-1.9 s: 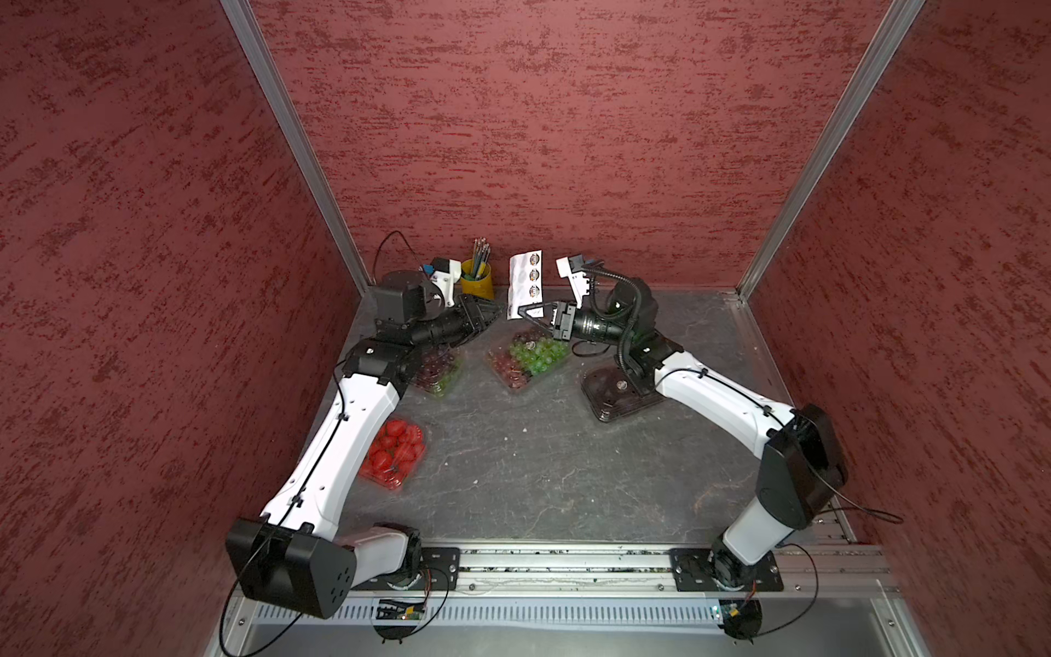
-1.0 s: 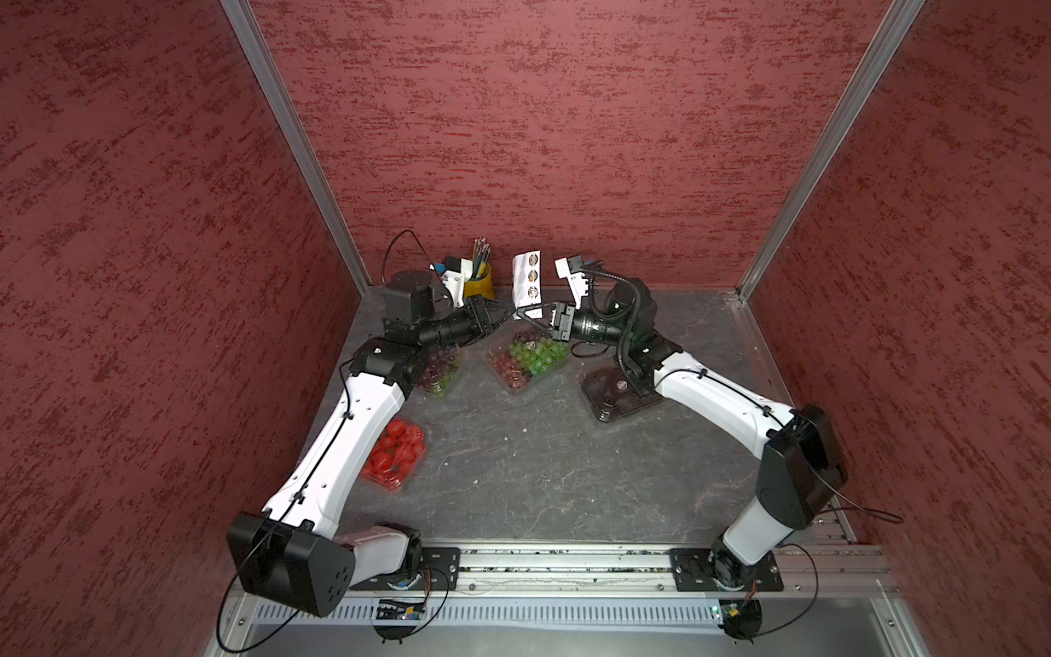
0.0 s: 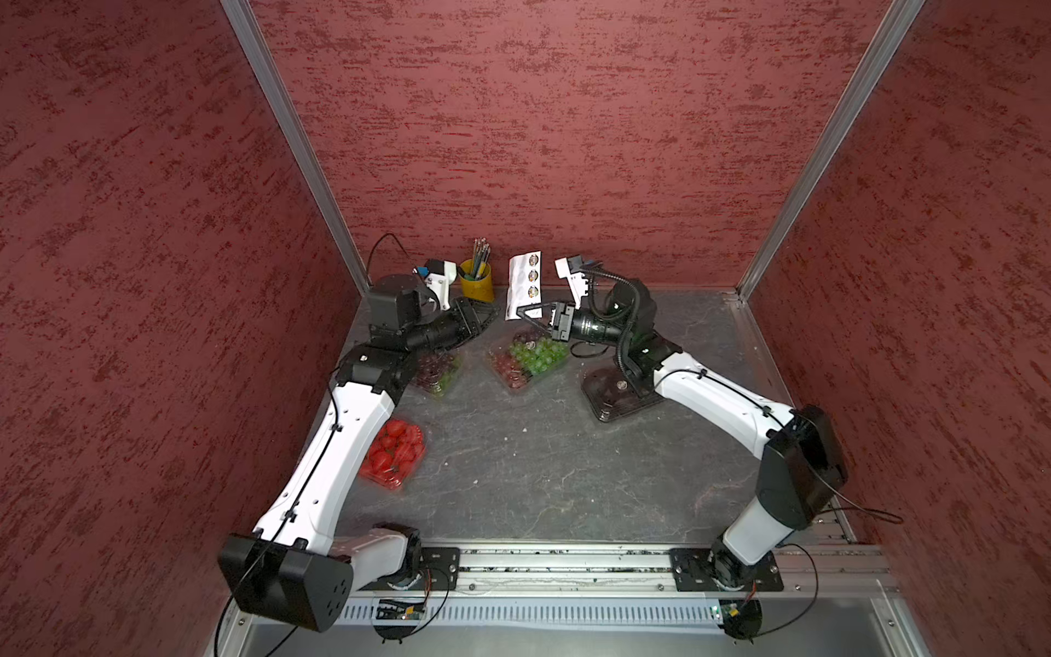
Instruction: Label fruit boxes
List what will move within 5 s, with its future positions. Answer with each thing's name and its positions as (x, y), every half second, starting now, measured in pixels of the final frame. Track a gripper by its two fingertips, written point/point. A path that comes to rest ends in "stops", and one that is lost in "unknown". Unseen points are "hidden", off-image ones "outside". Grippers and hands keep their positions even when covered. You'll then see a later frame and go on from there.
white sticker sheet: (524, 286) (524, 286) (524, 286) (521, 286) (521, 286) (524, 286) (524, 287) (533, 291) (540, 289) stops
small round fruit sticker: (512, 310) (512, 313) (511, 314) (501, 312) (498, 310) (496, 310) (481, 312) hidden hidden hidden hidden
robot's left gripper: (497, 311)/(501, 308) (507, 316)/(512, 312) (509, 312)/(509, 312) (497, 308)/(497, 308) (493, 306)/(493, 306) (494, 307)/(494, 307) (478, 309)/(478, 309) (424, 336)/(424, 336) (412, 345)/(412, 345) stops
robot's right gripper: (517, 312)/(517, 312) (515, 314)/(515, 314) (514, 315)/(514, 315) (515, 314)/(515, 314) (516, 312)/(516, 312) (516, 311)/(517, 311) (517, 312)/(517, 312) (526, 315)/(526, 315) (534, 313)/(534, 313) stops

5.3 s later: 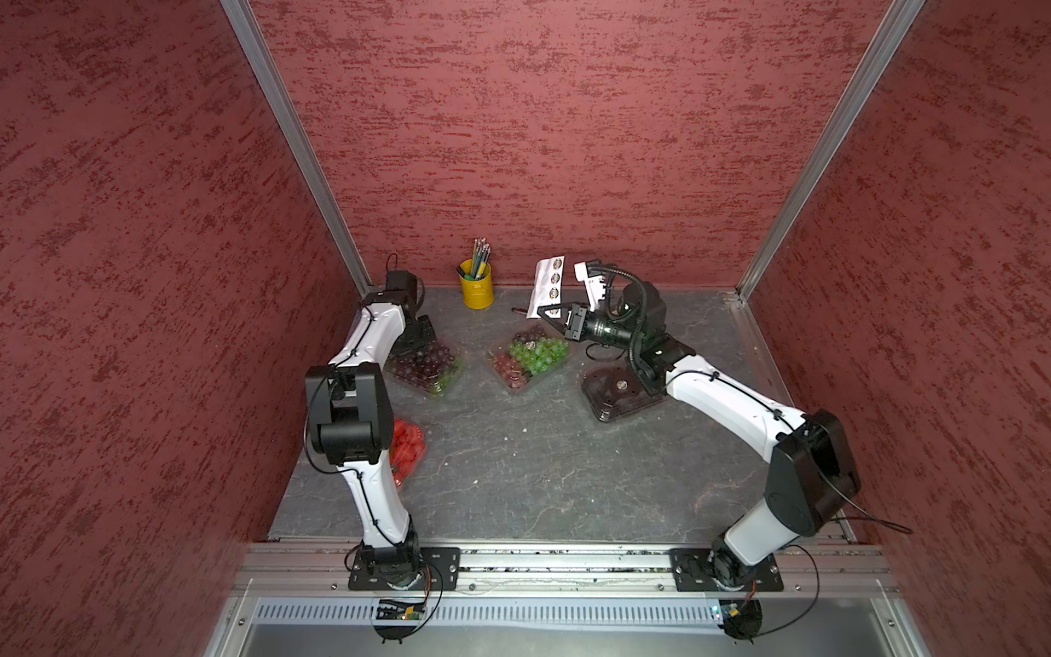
white sticker sheet: (547, 287) (547, 287) (547, 287) (547, 288) (547, 289) (550, 291) (573, 299) (641, 309) (678, 326) (701, 342) (699, 356)
robot's left gripper: (420, 348)/(420, 348) (423, 350)/(426, 349) (428, 348)/(434, 345) (428, 347)/(432, 344) (418, 344)/(418, 344) (419, 351)/(419, 351) (422, 348)/(424, 346) (455, 331)/(486, 314) (455, 340)/(488, 324) (449, 342)/(482, 326) (439, 348)/(472, 329)
robot's right gripper: (539, 310)/(539, 310) (539, 310)/(539, 310) (539, 310)/(539, 310) (539, 312)/(539, 312) (539, 312)/(539, 312) (539, 312)/(539, 312) (563, 321)/(563, 321) (630, 325)/(630, 325) (674, 336)/(674, 336) (682, 345)/(683, 346) (683, 347)/(688, 362)

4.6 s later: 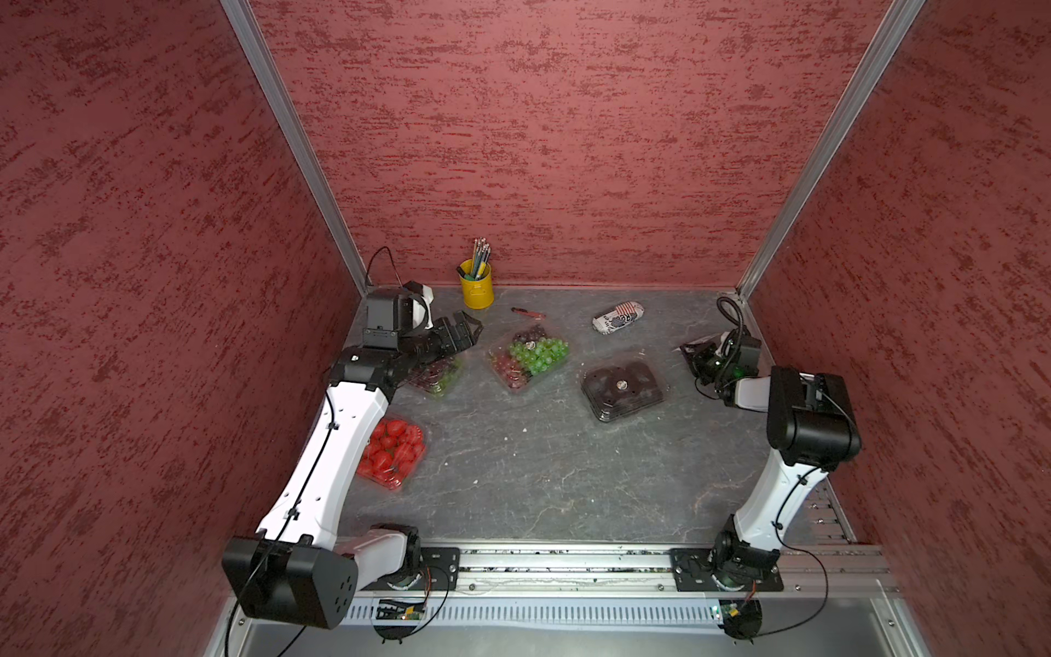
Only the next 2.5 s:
white sticker sheet: (701, 345) (698, 359) (695, 369) stops
robot's left gripper: (447, 343)/(480, 326) (433, 350)/(466, 331) (418, 350)/(449, 328) (405, 351)/(440, 333) (404, 367)/(441, 360) (407, 368)/(444, 363)
robot's right gripper: (681, 345)/(683, 351) (685, 341)/(694, 363) (694, 337)/(710, 362) (702, 345)/(729, 368) (692, 361)/(731, 370) (694, 367)/(733, 375)

